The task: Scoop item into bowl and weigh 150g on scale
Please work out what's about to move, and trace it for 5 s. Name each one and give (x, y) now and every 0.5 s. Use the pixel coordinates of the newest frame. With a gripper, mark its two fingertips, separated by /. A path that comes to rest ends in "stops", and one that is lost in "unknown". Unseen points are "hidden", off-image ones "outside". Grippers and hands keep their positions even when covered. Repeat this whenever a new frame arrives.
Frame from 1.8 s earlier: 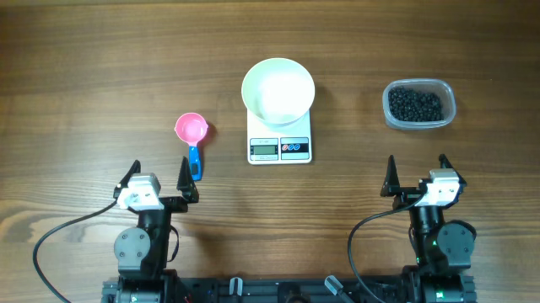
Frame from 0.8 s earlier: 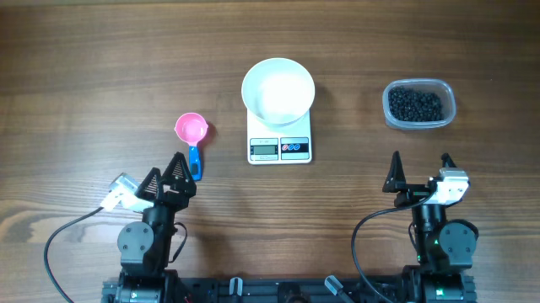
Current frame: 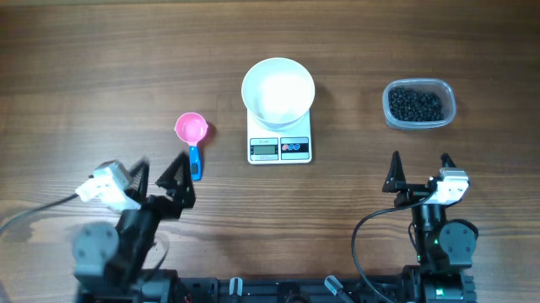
pink scoop with blue handle: (192, 139) (192, 139) (192, 139) (193, 139) (217, 114) (241, 89) (265, 64) (348, 84) (356, 91) (362, 96) (394, 86)
left gripper: (145, 158)/(185, 151) (173, 168)/(208, 154) (179, 160)/(208, 148) (187, 157)/(203, 150) (217, 131)/(231, 128) (247, 106)/(258, 107) (277, 81)/(285, 86) (368, 98)/(375, 103) (375, 106)/(383, 111) (381, 112)/(388, 117) (356, 120)/(365, 127)
right gripper: (397, 151)/(445, 153) (397, 151)/(445, 153) (397, 151)/(445, 153) (397, 151)/(445, 153) (397, 149)/(433, 150) (398, 148)/(420, 146) (398, 146)/(407, 142) (370, 150)/(391, 146) (375, 146)/(388, 141) (378, 143)/(386, 136) (405, 128)/(412, 123)

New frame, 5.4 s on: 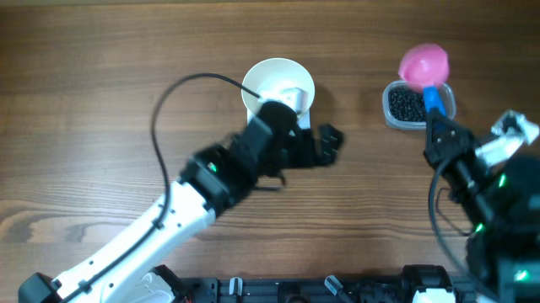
pink scoop with blue handle: (426, 77) (412, 81) (398, 85) (392, 86) (392, 86) (392, 86) (392, 86) (392, 86) (391, 90) (391, 92) (406, 54)
left gripper: (331, 128)/(342, 137) (312, 135)/(321, 142) (293, 142)/(300, 146) (295, 145)/(301, 149) (287, 147)/(292, 150) (294, 148)/(299, 150) (295, 148)/(300, 150) (294, 147)/(299, 150) (294, 147)/(299, 150) (233, 126)/(240, 130) (178, 143)/(187, 140)
right gripper: (430, 113)/(439, 110) (419, 111)/(427, 107) (408, 109)/(416, 105) (403, 108)/(411, 103) (403, 108)/(411, 103) (403, 107)/(410, 102) (402, 107)/(410, 102) (402, 107)/(410, 102) (402, 110)/(409, 105) (402, 111)/(409, 106) (416, 82)/(425, 77)

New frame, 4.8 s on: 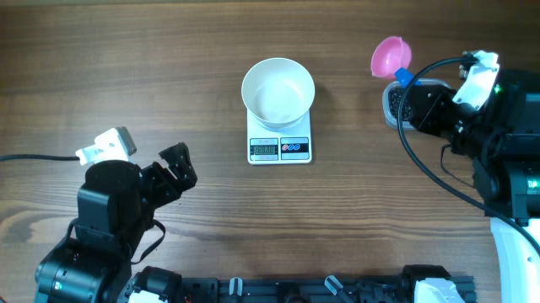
pink scoop with blue handle: (395, 64) (422, 39) (456, 36) (489, 32) (519, 32) (535, 26) (500, 40) (450, 65) (435, 73) (434, 87) (427, 98)
left gripper: (175, 146)/(185, 143) (184, 139)/(192, 136) (189, 137)/(196, 133) (194, 135)/(201, 131) (196, 135)/(203, 130) (196, 135)/(203, 130) (196, 123)/(204, 119) (202, 113)/(214, 113) (217, 118)/(230, 122) stops
right gripper: (409, 89)/(417, 84) (427, 71)/(436, 66) (452, 65)/(461, 61) (476, 59)/(485, 56) (503, 54)/(512, 51) (521, 47)/(529, 44) (490, 59)/(498, 57) (449, 82)/(457, 78) (437, 91)/(445, 86) (432, 101)/(438, 96) (421, 108)/(427, 104)

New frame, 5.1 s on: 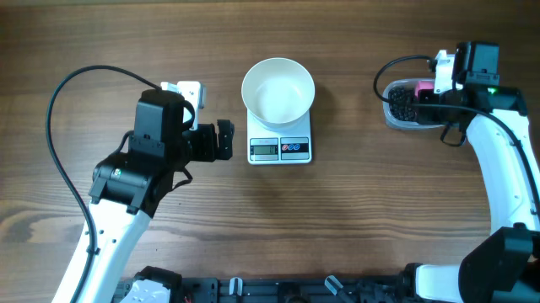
pink scoop with blue handle: (425, 98) (420, 101) (420, 103) (419, 103) (431, 99) (431, 91) (429, 89) (429, 88) (421, 82) (383, 72) (318, 70)
left gripper: (220, 120)/(232, 123) (220, 120)/(232, 123) (220, 120)/(232, 123) (220, 120)/(232, 123) (220, 120)/(232, 123) (227, 134)/(239, 137) (240, 157)/(253, 162) (242, 151)/(253, 154) stops
right gripper: (419, 109)/(425, 104) (424, 113)/(429, 106) (428, 116)/(433, 109) (433, 116)/(438, 109) (450, 117)/(455, 110) (453, 111)/(457, 105) (452, 110)/(456, 104) (452, 110)/(456, 103) (445, 105)/(449, 98) (409, 95)/(413, 88) (341, 89)/(345, 82)

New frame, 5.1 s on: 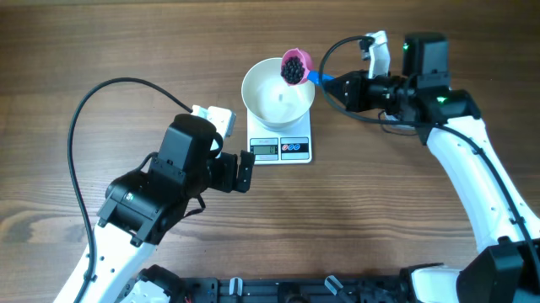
pink scoop with blue handle: (301, 69) (299, 72) (294, 70) (320, 55) (402, 75) (436, 97) (422, 101) (418, 103) (421, 103) (428, 100) (382, 87)
right gripper: (323, 87)/(327, 80) (317, 90)/(322, 83) (312, 92)/(318, 85) (336, 78)/(342, 73) (404, 93)/(410, 88) (428, 113)/(435, 108) (421, 118)/(428, 113) (425, 121)/(430, 114) (431, 122)/(436, 115) (442, 120)/(447, 114) (404, 109)/(409, 102)

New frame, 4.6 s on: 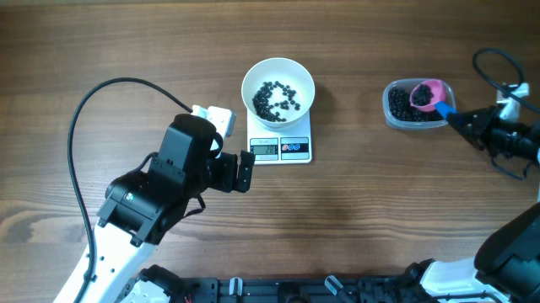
pink scoop with blue handle: (431, 98) (370, 84) (318, 77) (289, 79) (285, 74) (332, 72) (446, 89) (420, 99) (414, 99) (415, 104) (412, 85)
right gripper: (446, 120)/(451, 113) (394, 107)/(398, 100) (343, 100)/(347, 92) (309, 99)/(314, 93) (306, 96)/(311, 91) (347, 96)/(352, 90) (440, 110)/(448, 105) (417, 119)/(424, 115) (418, 124)/(425, 118) (415, 129)/(423, 123) (417, 116)/(426, 111)

